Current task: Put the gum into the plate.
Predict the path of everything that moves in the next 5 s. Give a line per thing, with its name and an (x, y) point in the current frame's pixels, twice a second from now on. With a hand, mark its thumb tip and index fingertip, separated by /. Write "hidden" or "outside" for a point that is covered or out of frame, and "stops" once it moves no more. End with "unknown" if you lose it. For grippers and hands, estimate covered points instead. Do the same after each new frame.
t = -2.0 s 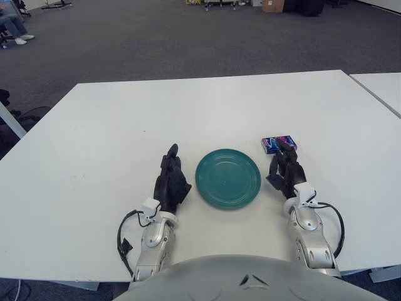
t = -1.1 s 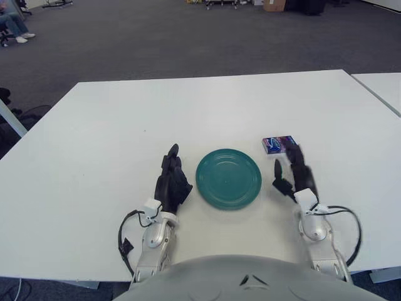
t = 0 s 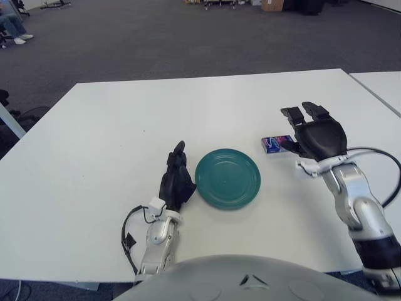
blue and pink gum pack: (279, 144) (279, 144) (279, 144) (279, 144) (283, 145) (285, 144) (286, 142) (287, 137) (283, 134) (272, 120) (255, 119)
right robot hand: (280, 144)/(281, 110) (274, 151)/(274, 123) (271, 154)/(271, 130) (274, 157)/(271, 134) (282, 160)/(276, 137) (281, 156)/(278, 135) (280, 152)/(280, 132) (279, 146)/(283, 126) (276, 145)/(277, 124) (266, 133)/(266, 108) (252, 134)/(250, 108)

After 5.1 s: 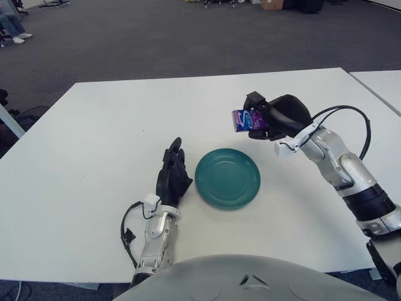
blue and pink gum pack: (252, 120) (231, 138) (222, 152) (224, 161) (226, 168) stops
right robot hand: (249, 135)/(246, 108) (231, 153)/(225, 126) (224, 165)/(214, 140) (228, 169)/(215, 146) (229, 169)/(213, 143) (226, 168)/(209, 139) (230, 159)/(218, 131) (244, 139)/(239, 119) (258, 120)/(260, 108) (283, 127)/(286, 115) (286, 139)/(291, 126)

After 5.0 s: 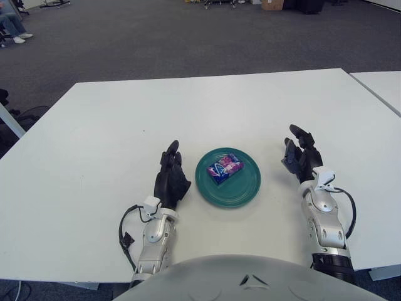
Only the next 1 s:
right robot hand: (286, 139)/(291, 126) (284, 150)/(286, 138) (283, 149)/(283, 136)

